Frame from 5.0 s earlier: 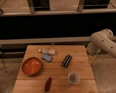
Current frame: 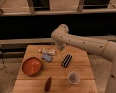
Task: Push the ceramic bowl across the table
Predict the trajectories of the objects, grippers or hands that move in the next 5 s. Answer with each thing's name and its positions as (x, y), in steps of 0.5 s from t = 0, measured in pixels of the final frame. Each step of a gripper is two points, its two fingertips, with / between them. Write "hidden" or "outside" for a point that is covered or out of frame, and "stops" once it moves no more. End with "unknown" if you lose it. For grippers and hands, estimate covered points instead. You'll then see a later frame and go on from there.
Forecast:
robot's right gripper: (63, 60)/(56, 50) (59, 60)/(53, 50) (57, 60)/(50, 50) (55, 59)/(48, 50) (53, 59)/(47, 49) (52, 59)/(46, 49) (51, 59)/(45, 49) (50, 59)/(45, 49) (49, 59)/(44, 49) (47, 58)/(43, 52) (40, 59)/(39, 58)

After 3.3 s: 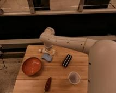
orange ceramic bowl: (32, 66) (32, 66) (32, 66) (32, 66) (32, 66) (32, 66) (32, 66) (32, 66) (35, 66) (39, 66) (44, 66)
robot's right gripper: (51, 59)/(45, 49) (50, 59)/(44, 49) (48, 59)/(43, 51) (43, 58)/(41, 56) (36, 61)/(36, 60) (34, 66)/(33, 66) (35, 69)/(34, 68) (38, 70)/(38, 69) (41, 70)/(41, 69) (46, 69)/(46, 69) (49, 69)/(49, 68)

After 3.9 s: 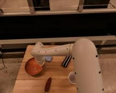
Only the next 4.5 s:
orange ceramic bowl: (34, 66) (39, 66) (43, 66) (47, 65) (51, 65) (54, 65) (57, 65) (59, 64) (61, 64) (62, 64)
blue sponge: (47, 57) hidden hidden hidden (50, 55) stops
black and white striped eraser: (67, 61) (67, 61) (67, 61) (67, 61) (67, 61) (68, 61) (69, 61) (70, 61) (71, 60) (71, 60)
robot's right gripper: (41, 70)/(40, 69) (45, 70)/(45, 69) (49, 69)/(49, 68) (49, 69)/(49, 68) (57, 67)/(56, 67) (60, 66)/(59, 66) (63, 66)/(62, 66) (65, 66)/(65, 66) (67, 67)/(67, 66) (67, 66)/(66, 64)

